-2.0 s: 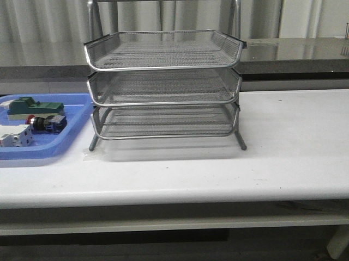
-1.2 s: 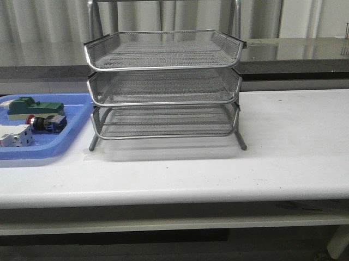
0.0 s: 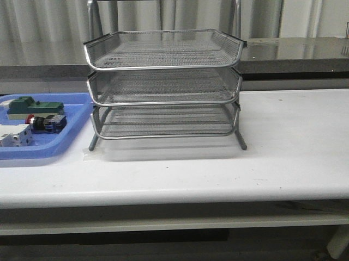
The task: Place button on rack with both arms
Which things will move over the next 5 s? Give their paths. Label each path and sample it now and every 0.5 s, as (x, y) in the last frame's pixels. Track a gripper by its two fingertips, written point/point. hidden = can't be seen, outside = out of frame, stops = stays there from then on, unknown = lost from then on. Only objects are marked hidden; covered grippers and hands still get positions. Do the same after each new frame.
silver mesh sliding tray: (164, 87) (164, 87) (164, 87) (164, 87) (164, 87) (164, 87) (164, 87) (164, 87) (163, 87) (162, 94) (164, 107)
robot's right gripper: outside outside (304, 68)/(326, 85) (267, 76)/(286, 89) (263, 84)/(281, 97) (242, 84)/(257, 99) (220, 87)/(233, 102) (211, 92)/(223, 106) (215, 97)/(221, 104) (220, 118)/(226, 126) (244, 150)/(253, 160)

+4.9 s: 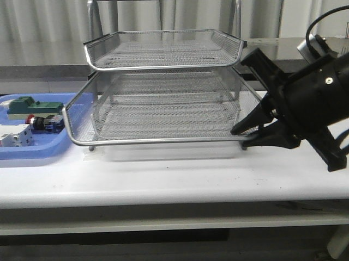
silver mesh sliding tray: (164, 105) (166, 116) (164, 115) stops
robot's right gripper: (238, 144)/(246, 153) (257, 157)/(268, 169) (270, 139)/(300, 161) (277, 106)/(307, 126) (300, 144)/(333, 159) outside outside outside stops

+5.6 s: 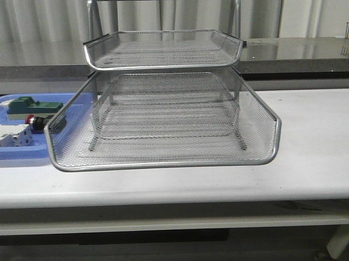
red push button switch: (46, 123) (46, 123) (46, 123) (46, 123) (46, 123) (46, 123) (46, 123) (46, 123) (46, 123) (45, 122) (42, 102)
robot's left gripper: outside outside outside outside/(1, 30) outside/(25, 59) (28, 82)/(44, 93) (43, 102)/(53, 117) (47, 117)/(55, 133) (48, 121)/(56, 137) (51, 125)/(55, 133) (48, 109)/(51, 115)

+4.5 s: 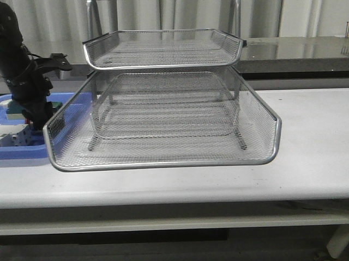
red push button switch: (45, 122) (41, 101) (33, 48) (15, 13) (30, 9) (98, 35) (158, 83) (162, 95) (163, 104) (163, 108) (163, 108)
robot's left gripper: (51, 125)/(55, 133) (47, 105)/(51, 111) (38, 49)/(44, 55) (9, 17)/(16, 22) (3, 6)/(10, 8) (114, 40)/(120, 44) (173, 89)/(181, 97) (174, 94)/(185, 104) (176, 87)/(189, 99) outside/(150, 5) outside

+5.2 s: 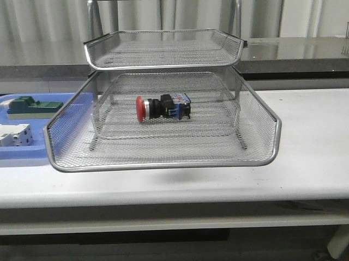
red push button switch: (163, 108) (163, 108) (163, 108) (163, 108) (163, 108) (163, 108) (163, 108) (163, 108) (163, 108) (163, 104) (164, 94)
silver mesh sliding tray: (163, 115) (163, 115) (163, 115) (163, 115) (163, 115) (163, 115) (163, 115) (163, 115) (163, 115) (163, 112) (163, 102)
robot's right gripper: outside outside outside outside outside outside outside (343, 83)/(343, 83) (228, 187)/(228, 187) (189, 211)/(189, 211) (180, 183)/(180, 183)

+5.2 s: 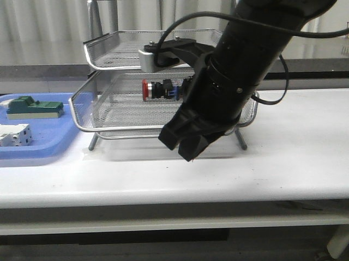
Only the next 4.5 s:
red push button switch: (164, 90) (165, 78) stops
silver mesh sliding tray: (164, 98) (164, 87) stops
robot's right gripper: (185, 157)/(185, 157) (190, 116)/(190, 116) (195, 92)/(195, 92) (267, 35)/(267, 35) outside outside stops

